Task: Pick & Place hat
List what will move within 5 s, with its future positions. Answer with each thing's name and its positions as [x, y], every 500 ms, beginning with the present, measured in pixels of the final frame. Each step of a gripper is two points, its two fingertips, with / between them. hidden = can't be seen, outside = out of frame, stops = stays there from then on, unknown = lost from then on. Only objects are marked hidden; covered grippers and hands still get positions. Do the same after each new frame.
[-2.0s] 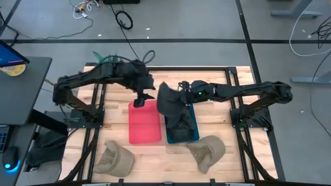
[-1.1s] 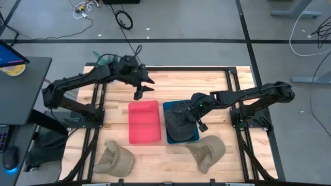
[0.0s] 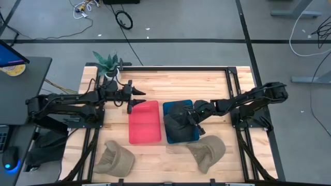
robot's right gripper: [184, 127]/[184, 127] [183, 128]/[182, 126] [183, 128]/[180, 121] [171, 125]/[169, 118] [170, 127]/[169, 120] [172, 125]/[170, 119] [191, 118]/[190, 112] [188, 121]/[187, 115] [188, 120]/[187, 113] [184, 107]/[185, 99] [184, 104]/[185, 97]

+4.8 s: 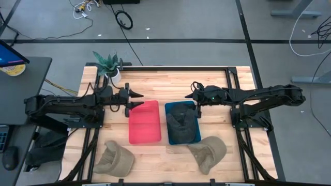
robot's left gripper: [144, 96]/[144, 102] [135, 97]/[135, 104] [133, 98]/[133, 104] [130, 102]/[130, 108] stops
robot's right gripper: [184, 104]/[185, 97] [184, 104]/[185, 97] [184, 105]/[185, 98] [184, 105]/[185, 98] [184, 104]/[185, 98] [183, 105]/[185, 98] [184, 105]/[185, 98] [182, 104]/[183, 98] [183, 124]/[182, 119] [191, 138]/[191, 132] [199, 153]/[203, 148]

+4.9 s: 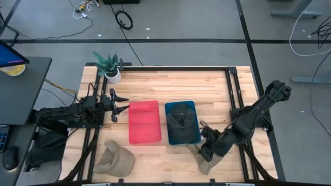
khaki cap: [208, 153] [208, 153] [208, 153] [207, 155] [205, 160] [187, 157] [165, 130] [151, 119] [148, 119] [146, 120] [146, 121]
robot's right gripper: [198, 152]/[201, 147] [205, 154]/[210, 149] [206, 153]/[212, 149] [208, 150]/[209, 149] [211, 156]/[211, 156] [196, 161]/[196, 161] [170, 125]/[170, 125] [155, 113]/[155, 113] [147, 114]/[147, 114] [149, 113]/[149, 113] [151, 115]/[151, 114]

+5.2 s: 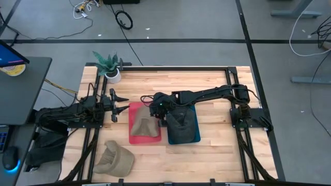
robot's right gripper: [151, 116]/[151, 114] [149, 109]/[149, 105] [150, 112]/[150, 106] [160, 112]/[160, 107] [185, 108]/[185, 103] [198, 109]/[197, 104] [201, 109]/[201, 105] [203, 111]/[203, 107] [204, 114]/[204, 109] [205, 113]/[204, 108] [205, 99]/[206, 96]

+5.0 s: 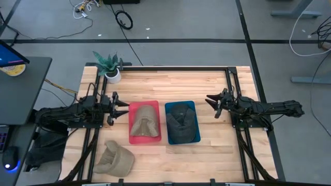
robot's left gripper: [130, 105]/[129, 111] [127, 110]/[125, 116] [108, 118]/[103, 124] [100, 121]/[94, 128] [117, 127]/[111, 134] [126, 131]/[124, 138] [125, 136]/[124, 144] [117, 146]/[118, 152] [113, 153]/[115, 158] [114, 157]/[117, 162] [113, 158]/[117, 163]

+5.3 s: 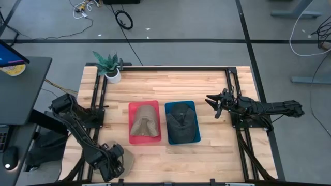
khaki cap: [115, 160] [118, 160] [125, 149] [132, 138] [142, 128] [143, 124] stops
robot's left gripper: [115, 160]/[118, 165] [119, 165]/[119, 165] [115, 169]/[115, 169] [129, 144]/[129, 144] [143, 130]/[143, 130] [143, 129]/[143, 129] [143, 130]/[143, 130] [143, 128]/[143, 129] [141, 126]/[140, 131] [151, 120]/[150, 127] [157, 115]/[157, 120]

